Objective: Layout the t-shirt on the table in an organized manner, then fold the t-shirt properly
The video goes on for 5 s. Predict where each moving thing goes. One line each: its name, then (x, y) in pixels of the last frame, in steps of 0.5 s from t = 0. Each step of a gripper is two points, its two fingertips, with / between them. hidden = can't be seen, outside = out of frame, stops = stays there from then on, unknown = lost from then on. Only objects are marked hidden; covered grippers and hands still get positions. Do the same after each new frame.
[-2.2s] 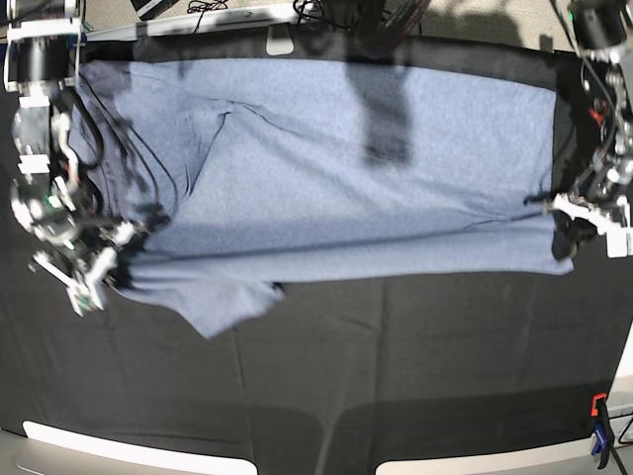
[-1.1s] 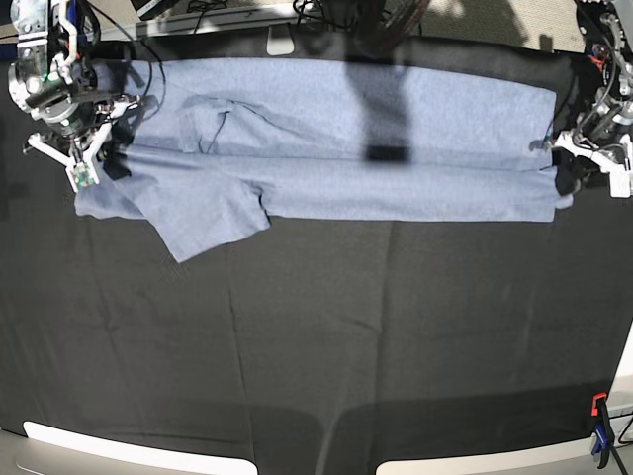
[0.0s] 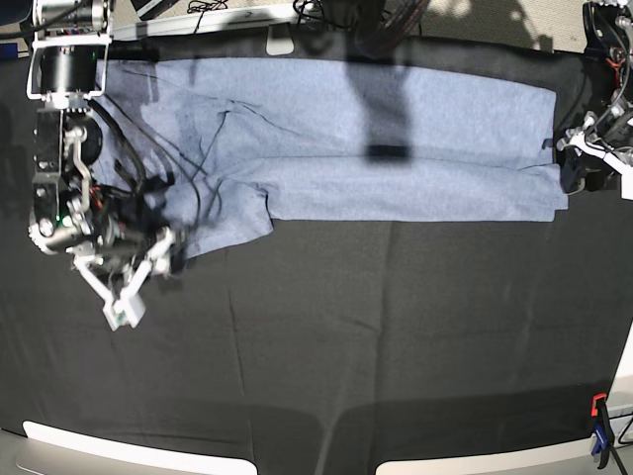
robot's left gripper: (586, 186)/(567, 187) (588, 189)/(569, 190) (587, 196)/(569, 198) (595, 237)/(575, 237) (595, 237)/(575, 237) (595, 237)/(574, 237) (596, 234)/(575, 233) (595, 234)/(575, 233) (596, 234)/(575, 233) (596, 234)/(575, 233) (575, 187)/(557, 188)
robot's right gripper: (172, 275)/(146, 280) (86, 178)/(63, 183) (33, 201)/(10, 201) (111, 241)/(86, 248) (173, 260)/(151, 266) (181, 242)/(159, 247) (172, 245)/(171, 246) (202, 175)/(200, 176) (220, 124)/(219, 125) (270, 100)/(253, 117) (186, 148)/(167, 161)

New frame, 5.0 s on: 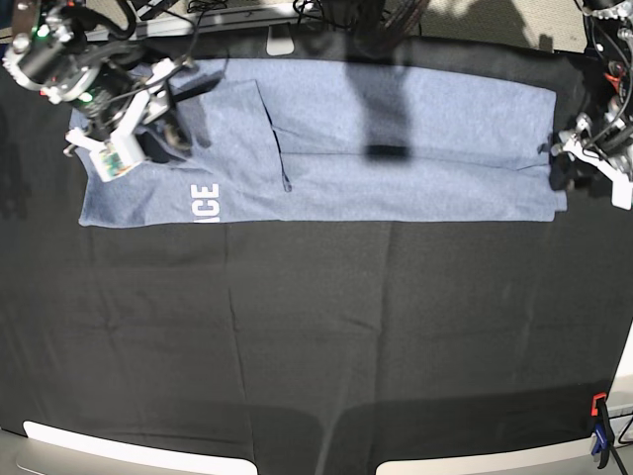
blue t-shirt: (310, 142) (310, 143) (312, 144) (327, 145) (332, 144) (299, 143) (274, 141) stops
robot's left gripper: (575, 187)/(557, 188) (542, 159)/(527, 161) (532, 165)/(531, 166) (559, 167)/(558, 167) (547, 173)/(546, 173) (427, 157)/(426, 156) (333, 144)/(331, 144) (332, 167)/(308, 156) (341, 194)/(311, 177) (463, 189)/(435, 178) (470, 187)/(443, 175)
robot's right gripper: (186, 148)/(167, 161) (176, 153)/(156, 165) (175, 150)/(155, 161) (76, 193)/(55, 200) (60, 196)/(39, 201) (65, 198)/(44, 203) (65, 197)/(44, 202) (65, 195)/(44, 200) (67, 194)/(47, 199) (69, 162)/(46, 162) (110, 163)/(94, 160)

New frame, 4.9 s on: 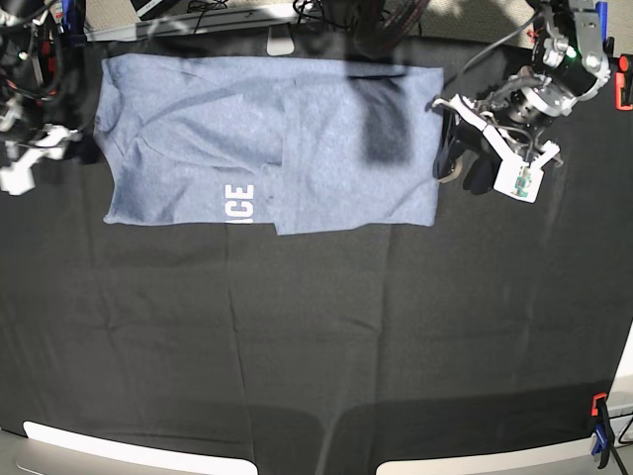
blue t-shirt: (270, 143) (272, 143) (273, 143) (273, 143) (276, 143) (276, 147) (309, 160) (357, 168) (374, 152) (376, 147) (377, 146)
robot's left gripper: (471, 187)/(443, 175) (471, 187)/(443, 175) (471, 187)/(443, 175) (471, 191)/(443, 179) (471, 190)/(443, 179) (471, 190)/(443, 179) (471, 190)/(444, 178) (488, 184)/(461, 174) (577, 182)/(552, 179) stops
robot's right gripper: (98, 161)/(82, 157) (138, 161)/(123, 159) (121, 153)/(106, 152) (133, 154)/(119, 153) (155, 153)/(142, 151) (139, 163)/(138, 163) (213, 213)/(210, 215) (371, 203)/(368, 205) (473, 147)/(462, 157) (490, 159)/(469, 185) (380, 164)/(358, 181)

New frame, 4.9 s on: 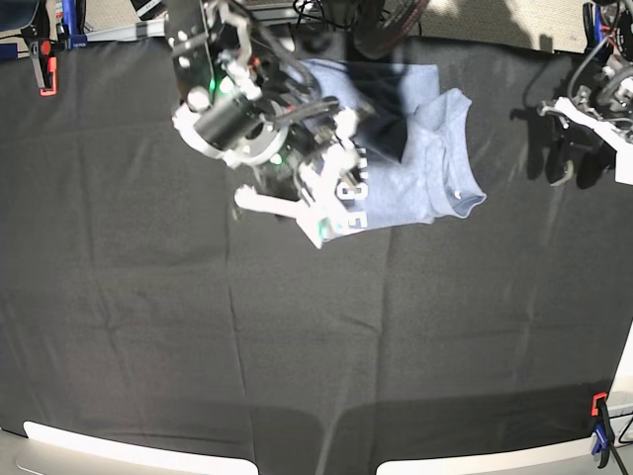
blue t-shirt: (376, 147) (381, 139) (381, 139) (388, 153) (401, 177) (414, 193) (421, 194) (421, 193) (423, 180) (423, 173) (423, 173)
robot's left gripper: (578, 182)/(553, 178) (577, 183)/(552, 178) (449, 111)/(449, 111) (397, 62)/(397, 62) (459, 131)/(459, 131) (504, 202)/(504, 202) (492, 199)/(492, 199) (513, 162)/(513, 162) (496, 132)/(496, 132) (503, 98)/(503, 98) (539, 38)/(539, 38)
robot's right gripper: (370, 191)/(346, 207) (460, 92)/(445, 116) (321, 237)/(319, 238) (316, 263)/(315, 263) (308, 259)/(307, 259) (329, 177)/(329, 177) (341, 151)/(340, 152) (330, 216)/(329, 217) (370, 136)/(369, 137) (248, 170)/(247, 171) (159, 57)/(158, 57)

